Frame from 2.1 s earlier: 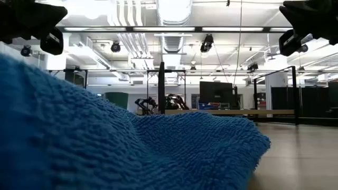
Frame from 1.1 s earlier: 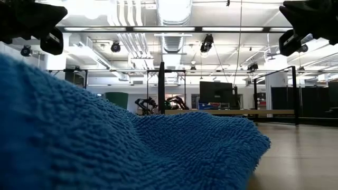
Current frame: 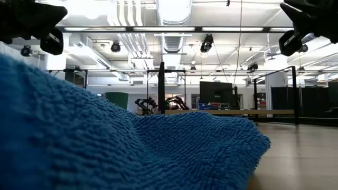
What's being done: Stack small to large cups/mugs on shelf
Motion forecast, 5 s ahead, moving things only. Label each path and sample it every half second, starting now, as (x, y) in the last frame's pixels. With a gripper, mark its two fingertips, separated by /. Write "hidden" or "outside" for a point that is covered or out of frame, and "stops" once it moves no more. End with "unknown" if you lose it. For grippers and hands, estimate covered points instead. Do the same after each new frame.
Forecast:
robot's left gripper: (65, 15)/(65, 15) outside outside outside outside outside outside stops
robot's right gripper: (284, 2)/(282, 5) outside outside outside outside (303, 1)/(303, 4) outside outside outside outside outside

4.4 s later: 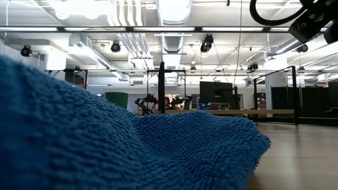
clear glass mug: hidden hidden hidden (204, 62) (194, 74) (184, 87) (183, 88) (181, 93) (180, 96) stops
robot's right gripper: outside outside (268, 61)/(268, 61) (211, 64)/(211, 64) (191, 79)/(191, 79) (193, 85)/(193, 85) (191, 86)/(191, 86) (187, 86)/(188, 86) (182, 85)/(183, 86) (180, 58)/(181, 59) (182, 19)/(183, 21)

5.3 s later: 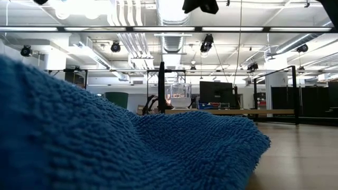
robot's left gripper: outside outside outside (83, 19)/(85, 15) (107, 48)/(108, 45) (117, 79)/(117, 77) (125, 85)/(126, 85) (122, 92)/(123, 92) (123, 86)/(123, 86) (121, 91)/(122, 90) (118, 78)/(119, 77)
robot's right gripper: (184, 10)/(185, 12) (181, 7)/(182, 9) outside/(181, 2) outside outside outside outside outside stops

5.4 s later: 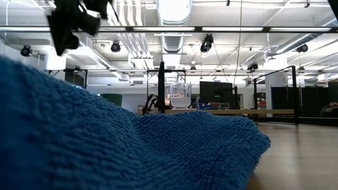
blue mug: hidden hidden hidden hidden hidden hidden hidden hidden (33, 78) (99, 75) (150, 33)
robot's left gripper: (60, 54)/(59, 49) (5, 31)/(2, 22) outside (10, 73)/outside (11, 76)/outside (7, 84)/outside (8, 90)/outside (1, 95)/outside (58, 76)/(58, 76) (117, 82)/(117, 82) (148, 40)/(148, 40)

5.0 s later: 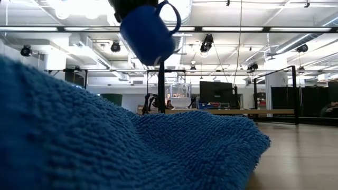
blue mug: (149, 34) (162, 26) (163, 25) (163, 25) (163, 27) (163, 28) (164, 25) (165, 21) (171, 24) (193, 36) (214, 51)
robot's left gripper: (147, 42)/(147, 42) (156, 35)/(156, 35) (156, 34)/(156, 34) (156, 34)/(156, 34) (155, 37)/(155, 37) (156, 37)/(156, 37) (157, 33)/(157, 33) (158, 30)/(158, 30) (159, 32)/(159, 31) (161, 33)/(163, 30) (161, 34)/(163, 31)
robot's right gripper: outside outside outside outside/(184, 1) (190, 1)/(191, 5) outside/(182, 5) (178, 2)/(180, 8) (179, 7)/(181, 10) (184, 11)/(185, 13) (208, 25)/(210, 25) (223, 38)/(225, 39)

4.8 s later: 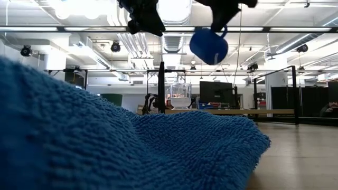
green plastic cup: (111, 107) (111, 107) (111, 107) (111, 107) (111, 107) (111, 107) (111, 107) (111, 107) (111, 107) (111, 107) (121, 78)
blue mug: (209, 45) (218, 63) (218, 81) (217, 92) (216, 95) stops
robot's left gripper: (161, 34)/(163, 30) (161, 35)/(163, 31) (161, 35)/(163, 32) (160, 38)/(162, 34) (159, 39)/(161, 36) (159, 40)/(161, 36) (151, 46)/(153, 44) (122, 67)/(124, 67) (116, 89)/(118, 90) (115, 101)/(116, 101) (119, 66)/(119, 66)
robot's right gripper: (216, 33)/(218, 32) (227, 52)/(229, 52) (224, 71)/(226, 72) (227, 85)/(229, 85) (226, 92)/(230, 93) (223, 84)/(228, 85) (217, 83)/(223, 84) (204, 16)/(207, 21) outside/(210, 4) (206, 5)/(209, 10) (208, 10)/(212, 14)

